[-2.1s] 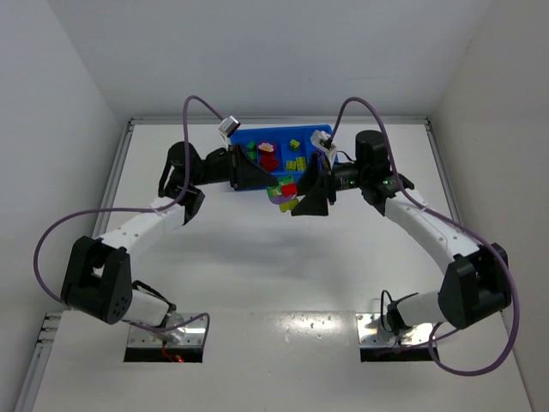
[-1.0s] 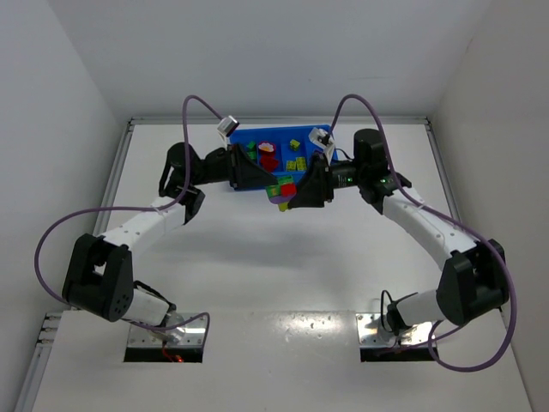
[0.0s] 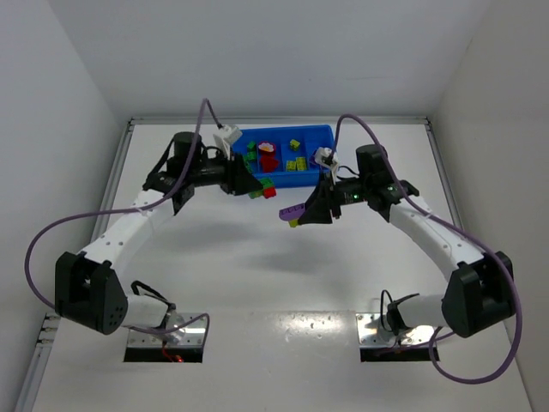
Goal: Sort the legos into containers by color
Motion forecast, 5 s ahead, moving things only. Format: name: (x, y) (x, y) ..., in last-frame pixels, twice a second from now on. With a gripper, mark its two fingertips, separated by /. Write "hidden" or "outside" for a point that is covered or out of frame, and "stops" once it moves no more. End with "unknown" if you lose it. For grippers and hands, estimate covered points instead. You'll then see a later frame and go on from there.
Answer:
purple rounded lego brick: (293, 212) (301, 207) (301, 207) (302, 211) (298, 223) (290, 226) (287, 224) (287, 222) (283, 215) (266, 188) (246, 171)
lime lego brick: (297, 221) (304, 217) (305, 217) (306, 221) (302, 233) (295, 236) (292, 233) (292, 231) (293, 232) (293, 216) (287, 172)
red lego brick: (269, 191) (243, 246) stops
long green lego brick: (263, 185) (240, 241) stops
small green lego brick: (255, 193) (233, 243) stops
robot's left gripper: (257, 182)/(262, 185) (239, 236)/(245, 242) (245, 230)/(258, 244) (252, 187)/(260, 204) (272, 215)/(270, 232) (283, 214)/(281, 231) (287, 213)/(287, 227) (290, 218)/(289, 229) (289, 219)/(289, 226) (271, 180)/(273, 186) (241, 170)/(247, 176)
robot's right gripper: (298, 219)/(298, 213) (306, 214)/(307, 208) (307, 214)/(308, 208) (307, 220)/(308, 213) (304, 231)/(303, 225) (295, 234)/(295, 227) (293, 231)/(292, 224) (293, 230)/(292, 223) (292, 229)/(292, 221) (301, 232)/(302, 225) (285, 159)/(291, 154)

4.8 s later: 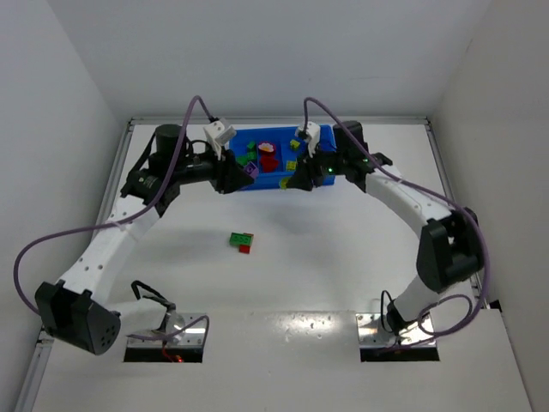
purple rounded lego brick: (249, 172) (240, 170) (246, 175) (273, 172) (307, 166) (324, 163) stops
lime lego brick: (287, 182) (289, 156) (299, 161) stops
robot's left gripper: (248, 172)/(253, 179) (238, 171)/(245, 177) (241, 178)/(248, 184) (286, 173)/(292, 178) (313, 150)/(318, 153) (314, 140)/(331, 149) (241, 90)/(267, 100) (161, 162)/(193, 168) (157, 173)/(188, 176) stops
robot's right gripper: (288, 183)/(292, 177) (286, 153)/(293, 149) (286, 160)/(304, 150) (365, 133)/(392, 124) (370, 173)/(393, 169) (368, 175)/(389, 172) (304, 212)/(314, 197) (246, 227)/(251, 212) (239, 239)/(243, 227) (239, 248)/(242, 235) (237, 246)/(241, 231)

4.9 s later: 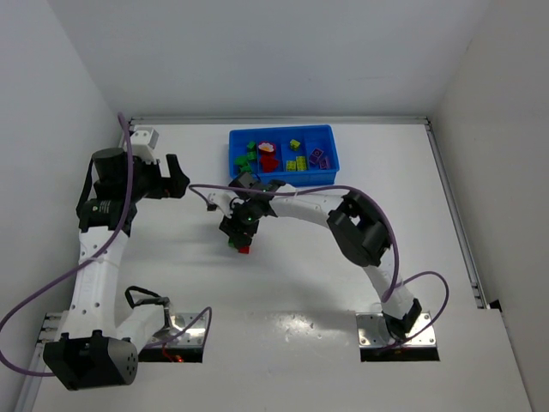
red lego brick: (244, 245) (241, 242) (272, 213) (275, 201) (273, 200) (274, 201) (267, 208) (259, 216) (249, 215) stops
long green lego brick: (239, 241) (236, 239) (271, 207) (276, 193) (274, 192) (274, 190) (281, 182) (289, 173) (286, 193) (283, 203) (281, 206)
small green lego brick: (233, 242) (230, 239) (264, 206) (269, 190) (268, 189) (269, 187) (276, 179) (284, 170) (279, 191) (274, 201) (273, 203)
robot's left gripper: (158, 177)/(188, 180) (158, 178)/(188, 180) (184, 194)/(207, 200) (233, 215)/(245, 224) (259, 205)/(273, 212) (265, 196)/(275, 199) (271, 195)/(272, 196) (267, 210)/(268, 211) (264, 195)/(272, 200) (269, 203)/(272, 208) (270, 205)/(272, 210)
robot's right gripper: (237, 246)/(241, 233) (237, 242)/(240, 233) (254, 232)/(257, 227) (277, 192)/(281, 190) (272, 192)/(278, 190) (272, 191)/(278, 189) (273, 184)/(278, 181) (284, 171)/(290, 168) (286, 194)/(289, 191) (280, 203)/(280, 202) (279, 204)/(280, 202)

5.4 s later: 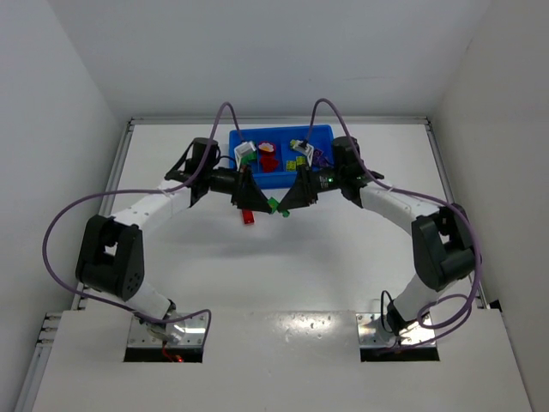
long green lego brick: (280, 207) (280, 208) (295, 176) (299, 172) (291, 167) (261, 154) (250, 153) (250, 158) stops
small green lego brick: (272, 205) (272, 208) (263, 199) (250, 163) (246, 162) stops
robot's left gripper: (271, 205)/(272, 209) (272, 210)/(272, 213) (262, 212)/(266, 215) (247, 154)/(255, 156) (241, 145)/(262, 149) (192, 131)/(218, 134) (188, 163)/(215, 169) (209, 213)/(231, 219) (230, 211)/(253, 215) (241, 210)/(261, 214) (252, 215)/(260, 217)
robot's right gripper: (277, 207)/(278, 206) (279, 207)/(279, 206) (292, 173)/(294, 171) (298, 172)/(302, 171) (297, 173)/(301, 171) (254, 149)/(260, 147) (243, 160)/(252, 158) (258, 150)/(275, 147) (340, 159)/(363, 151) (348, 177)/(371, 169) (347, 179)/(370, 170)

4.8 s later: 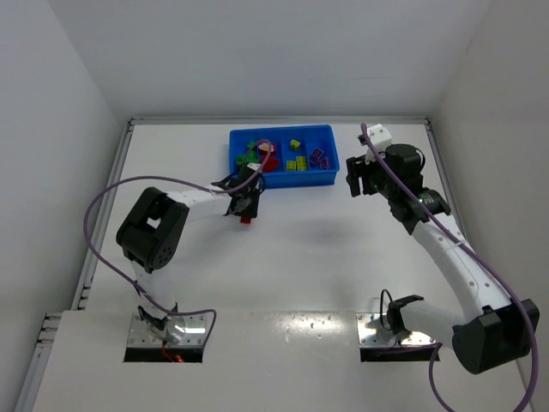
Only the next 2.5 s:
red lego brick: (246, 215) hidden (267, 152) (263, 148) stops
robot's left gripper: (245, 212)/(253, 214) (278, 167)/(287, 170) (275, 142)/(283, 144) (252, 137)/(277, 141) (229, 123)/(258, 128) (174, 181)/(206, 187)
robot's right gripper: (349, 177)/(371, 168) (344, 187)/(365, 180) (346, 188)/(365, 183) (346, 191)/(365, 186) (355, 177)/(375, 174) (363, 183)/(383, 181)

